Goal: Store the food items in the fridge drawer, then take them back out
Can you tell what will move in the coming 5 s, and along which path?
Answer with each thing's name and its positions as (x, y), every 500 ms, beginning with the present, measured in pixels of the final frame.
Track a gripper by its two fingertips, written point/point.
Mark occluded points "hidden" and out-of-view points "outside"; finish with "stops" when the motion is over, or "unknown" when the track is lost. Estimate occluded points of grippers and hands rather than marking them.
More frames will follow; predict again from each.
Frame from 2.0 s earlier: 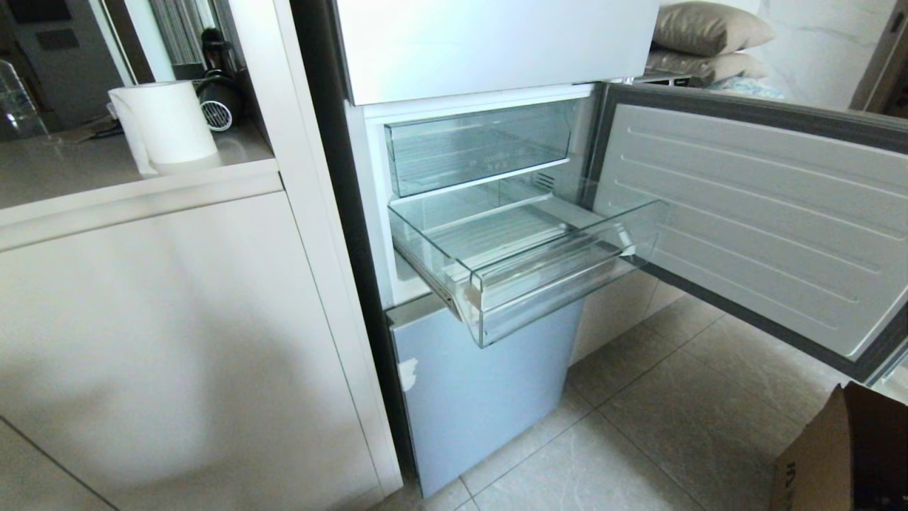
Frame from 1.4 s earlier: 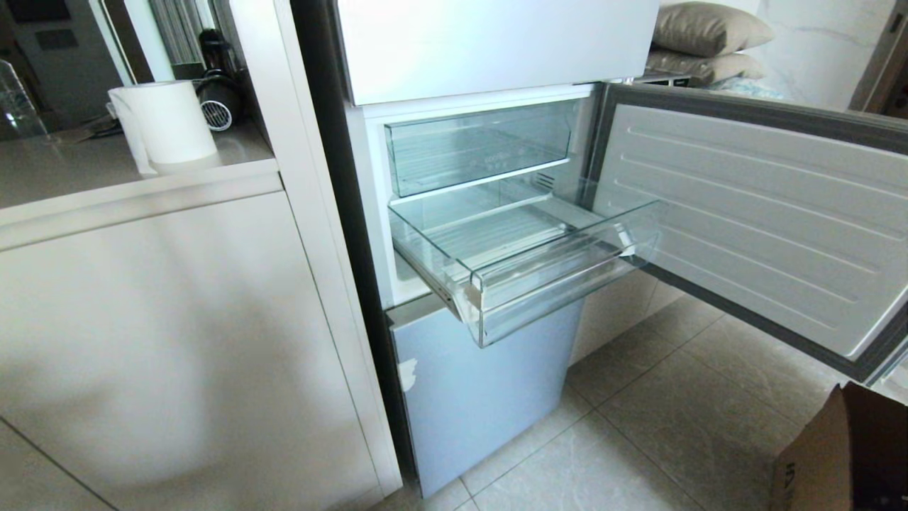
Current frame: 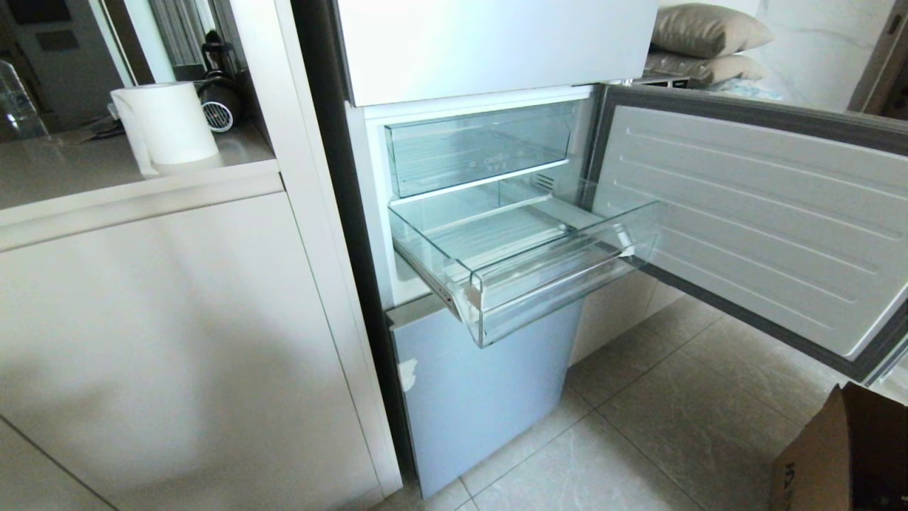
red apple: hidden hidden hidden hidden hidden (902, 308) (770, 245) (694, 232) (664, 250) (659, 261) (658, 263)
robot's right gripper: outside outside outside outside outside (864, 304)/outside (726, 239)/(780, 248) (662, 226)/(705, 233) (641, 248)/(680, 254) (639, 250)/(686, 260) (681, 224)/(722, 235)

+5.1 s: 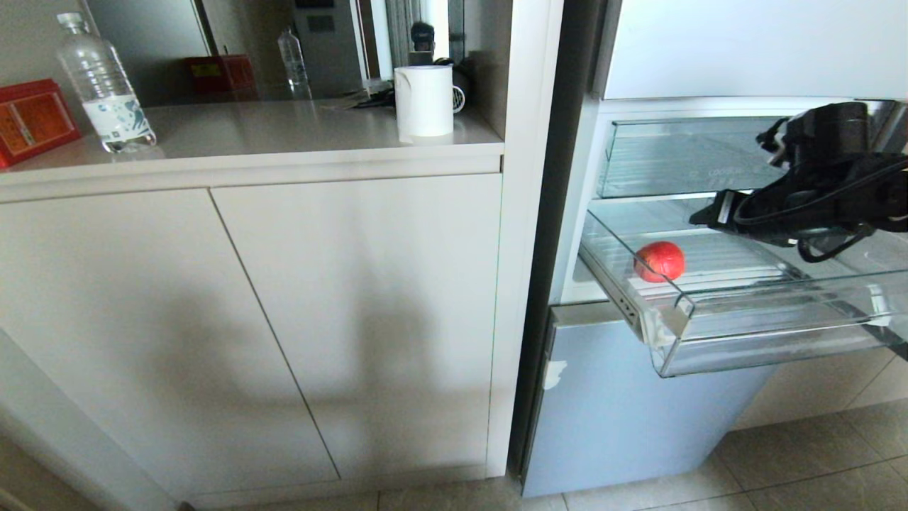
red apple: (658, 263) (658, 263) (658, 263) (658, 263) (627, 258) (506, 246) (434, 251) (370, 255) stops
robot's right gripper: (694, 220)/(732, 230) (835, 252)/(837, 253) outside outside outside outside outside outside outside outside outside

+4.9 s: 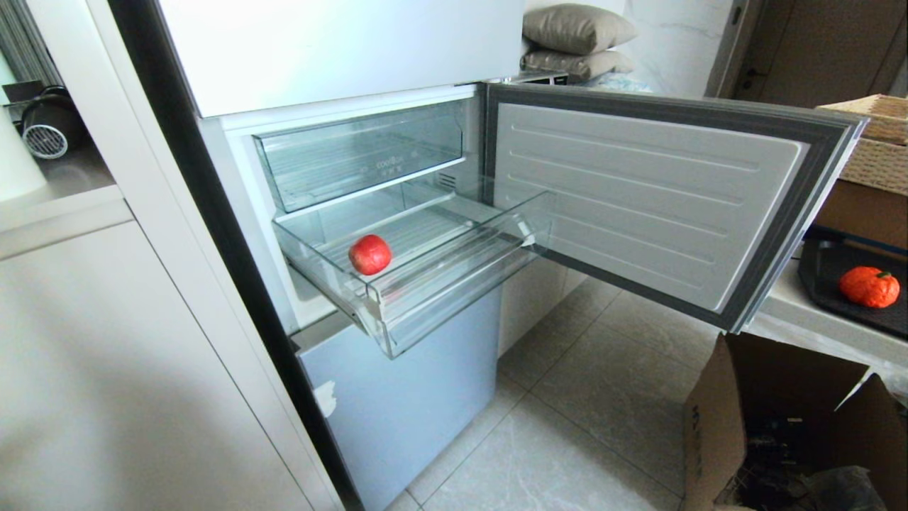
red apple: (370, 255) (370, 255) (370, 255) (370, 255) (370, 255) (370, 255) (370, 255) (370, 255) (370, 255) (370, 255) (457, 256)
small orange pumpkin: (868, 287) (868, 287) (870, 284) (875, 280) (877, 281) (877, 282) (878, 282) hidden hidden (907, 460) (905, 456)
robot's right gripper: outside (905, 284)/outside (876, 275)/outside (853, 279)/outside (851, 274)/outside (851, 265)/outside (855, 274)/(903, 282) (893, 276)/outside outside (885, 446)/outside (869, 472)/outside

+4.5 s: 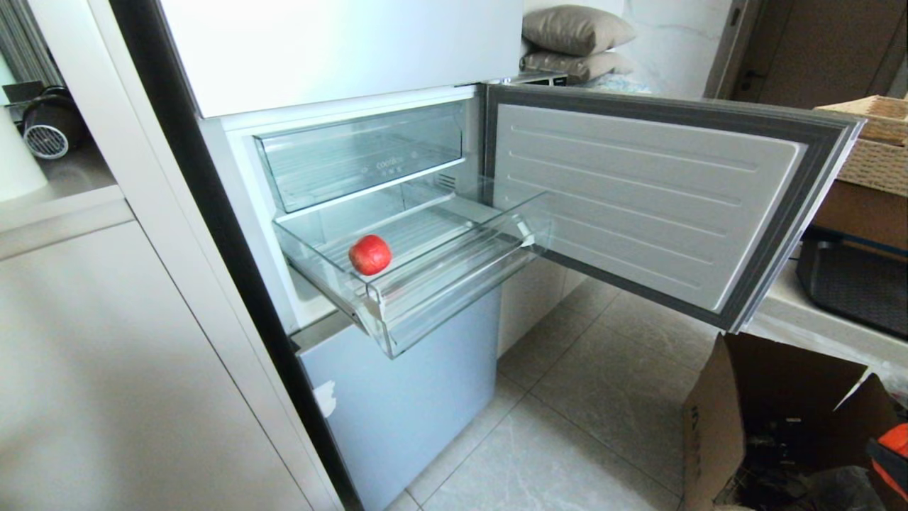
red apple: (370, 255) (463, 256) (555, 257) (619, 257) (624, 258) stops
small orange pumpkin: (907, 460) (904, 456) (902, 452) (886, 416) (842, 314) (772, 240) (714, 225) (691, 228) (679, 262) (675, 268) (675, 268)
robot's right gripper: (884, 448)/outside (869, 472)/outside (867, 468)/outside (876, 398)/outside (847, 265)/outside (736, 238)/(789, 238) (686, 221)/(730, 221) (667, 224)/(706, 227) (662, 228)/(710, 233) (699, 209)/(736, 216) (806, 242)/(808, 242)

